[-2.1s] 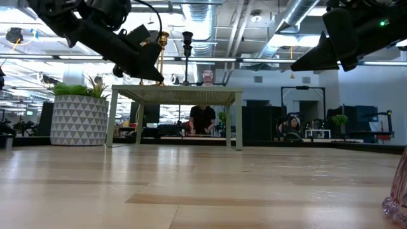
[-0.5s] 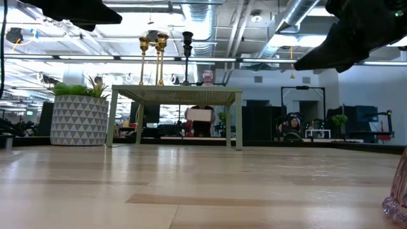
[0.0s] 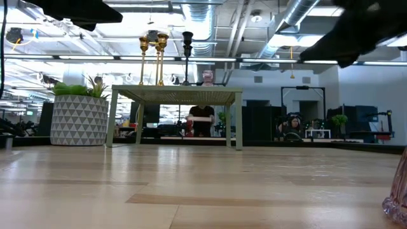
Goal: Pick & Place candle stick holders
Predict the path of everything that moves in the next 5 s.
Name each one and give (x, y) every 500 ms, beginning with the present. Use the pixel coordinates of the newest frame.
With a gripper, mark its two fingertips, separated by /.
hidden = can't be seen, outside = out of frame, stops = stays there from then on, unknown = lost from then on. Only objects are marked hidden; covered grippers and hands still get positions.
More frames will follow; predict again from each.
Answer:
pink ribbed glass candle holder: (399, 186) (399, 186) (399, 186) (399, 186) (399, 186) (399, 186) hidden (396, 20) (389, 108) (301, 130) (302, 130)
robot's right gripper: (300, 58)/(300, 58) outside outside outside outside outside outside outside outside/(382, 96) (302, 118)/(301, 120) (320, 124)/(318, 123)

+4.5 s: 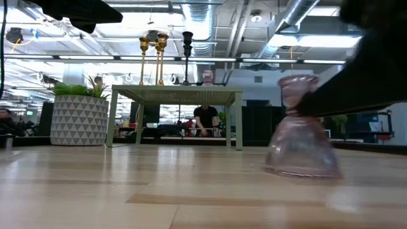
pink ribbed glass candle holder: (301, 130) (302, 130) (304, 130) (302, 130) (298, 129) (294, 129) (287, 130) (287, 130) (287, 129) (285, 127) (273, 112)
robot's right gripper: (302, 118)/(301, 120) (320, 124)/(318, 123) (340, 142)/(336, 141) (339, 140)/(334, 140) (341, 137)/(324, 134) (316, 101)/(308, 104) (288, 121)/(287, 119) (263, 112)/(269, 113) (267, 115)/(269, 115) (267, 115)/(269, 115) (264, 110)/(266, 111)

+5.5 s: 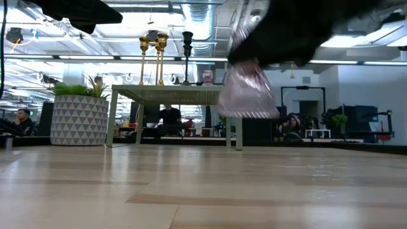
pink ribbed glass candle holder: (248, 79) (228, 27) (215, 33) (212, 51) (211, 61) (211, 70) (211, 74) stops
robot's left gripper: (124, 25)/(124, 25) (123, 28)/(123, 28) (122, 31)/(122, 31) (122, 32)/(121, 32) (121, 34)/(121, 34) (121, 36)/(120, 35) (120, 37)/(120, 37) (120, 36)/(120, 36) (121, 35)/(120, 35) (126, 24)/(125, 23) outside
robot's right gripper: (232, 64)/(236, 69) (219, 2)/(223, 11) (202, 15)/(206, 21) (202, 64)/(206, 67) (208, 72)/(211, 74) (205, 59)/(213, 64) (216, 45)/(219, 50) (205, 17)/(205, 17) (206, 5)/(206, 5) outside outside

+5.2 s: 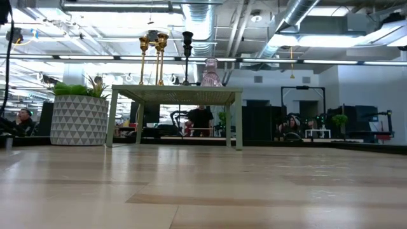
robot's left gripper: outside outside outside outside outside outside outside outside outside (93, 2)/(93, 2) (103, 39)/(103, 39)
robot's right gripper: outside outside outside outside outside outside outside outside outside (337, 16)/(337, 16) (337, 17)/(337, 17)

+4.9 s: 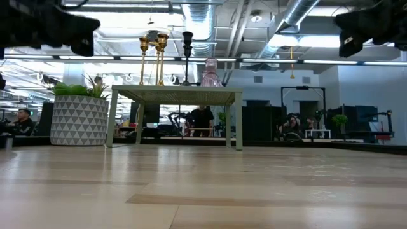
robot's left gripper: (102, 31)/(102, 31) (106, 60)/(106, 60) (102, 78)/(102, 78) stops
robot's right gripper: (335, 20)/(335, 20) (338, 16)/(338, 16) (338, 20)/(338, 20) (338, 25)/(338, 25) (333, 44)/(333, 44) (333, 47)/(333, 47) stops

